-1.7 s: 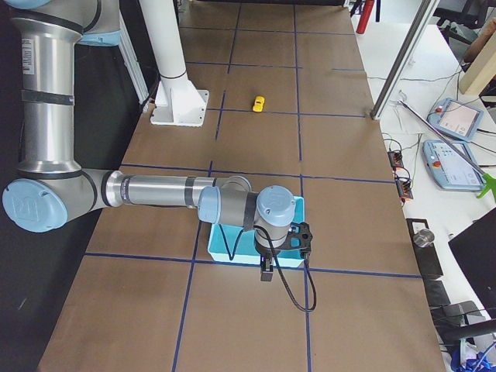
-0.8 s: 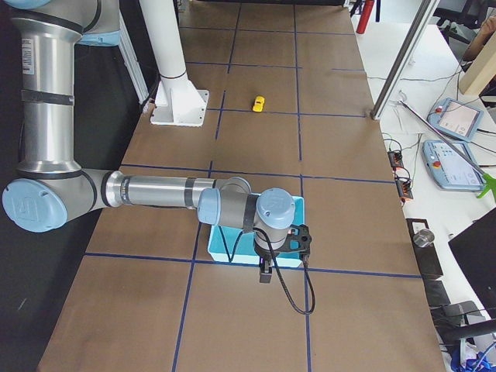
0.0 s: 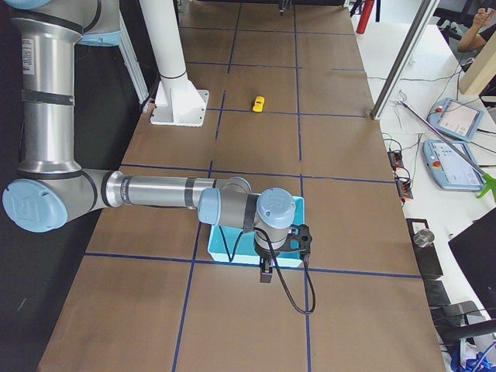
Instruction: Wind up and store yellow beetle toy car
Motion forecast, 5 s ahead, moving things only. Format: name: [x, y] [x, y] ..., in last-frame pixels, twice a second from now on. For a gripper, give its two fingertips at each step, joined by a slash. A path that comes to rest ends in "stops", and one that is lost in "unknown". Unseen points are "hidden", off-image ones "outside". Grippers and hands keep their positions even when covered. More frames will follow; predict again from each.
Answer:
yellow beetle toy car: [258, 104] [258, 104] [258, 104] [258, 104] [258, 104] [258, 104] [258, 104] [258, 104] [261, 103] [266, 102] [272, 104]
robot's left gripper: [291, 8]/[285, 14] [295, 33]/[284, 37] [285, 64]/[270, 65] [277, 79]/[260, 77] [270, 87]/[252, 84] [270, 94]/[252, 91] [270, 102]/[253, 99] [267, 108]/[251, 105] [264, 109]/[253, 107] [269, 107]/[260, 105] [282, 106]/[273, 105]

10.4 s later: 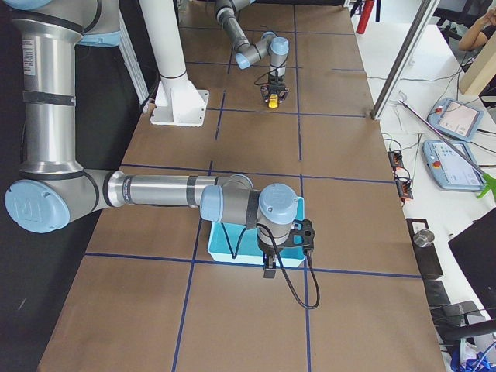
yellow beetle toy car: [273, 101] [272, 98] [272, 96] [270, 123] [267, 150] [264, 192] [264, 191] hidden hidden hidden [264, 191]
robot's left gripper: [279, 105]/[270, 105] [278, 102]/[269, 101] [278, 101]/[269, 100] [281, 100]/[266, 98] [281, 100]/[265, 98] [283, 99]/[267, 97] [289, 93]/[273, 91] [291, 76]/[276, 76] [288, 47]/[274, 48] [283, 20]/[271, 23] outside
robot's right gripper: [268, 243]/[268, 271] [268, 243]/[268, 271] [268, 243]/[268, 272] [268, 243]/[268, 272] [268, 243]/[268, 272] [268, 243]/[268, 272] [268, 242]/[269, 271] [274, 235]/[277, 263] [270, 209]/[279, 233] [263, 183]/[277, 201] [260, 174]/[279, 184]

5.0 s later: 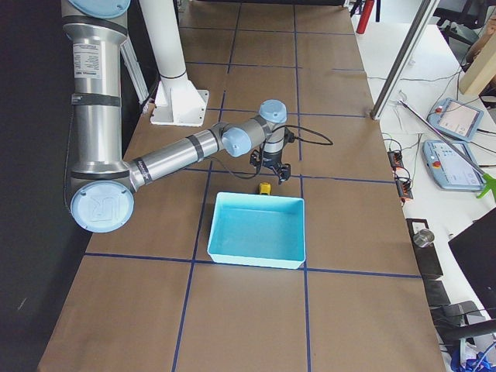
yellow beetle toy car: [264, 191] [264, 191] [264, 191] [264, 191] [265, 190] [266, 190] [259, 188] [254, 192] [255, 211] [255, 230] [258, 237]
robot's right gripper: [260, 174]/[280, 183] [252, 175]/[273, 180] [251, 186]/[273, 188] [253, 191]/[274, 193] [255, 194]/[275, 195] [262, 192]/[272, 192] [258, 180]/[268, 180] [247, 198]/[258, 198] [243, 229]/[255, 229] [248, 238]/[259, 239] [254, 234]/[265, 235]

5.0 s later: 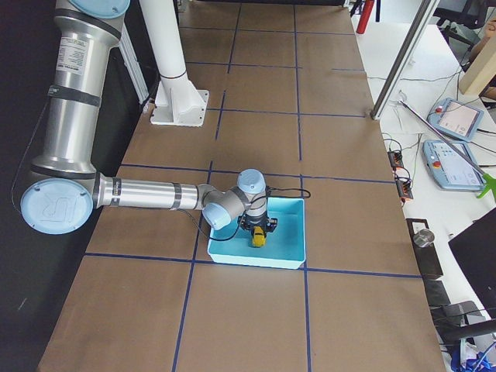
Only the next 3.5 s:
robot's right gripper: [254, 234]/[265, 235] [253, 234]/[264, 234] [246, 228]/[266, 230] [241, 227]/[265, 232] [239, 237]/[258, 256] [244, 244]/[250, 272] [244, 258]/[245, 287] [246, 257]/[245, 287]

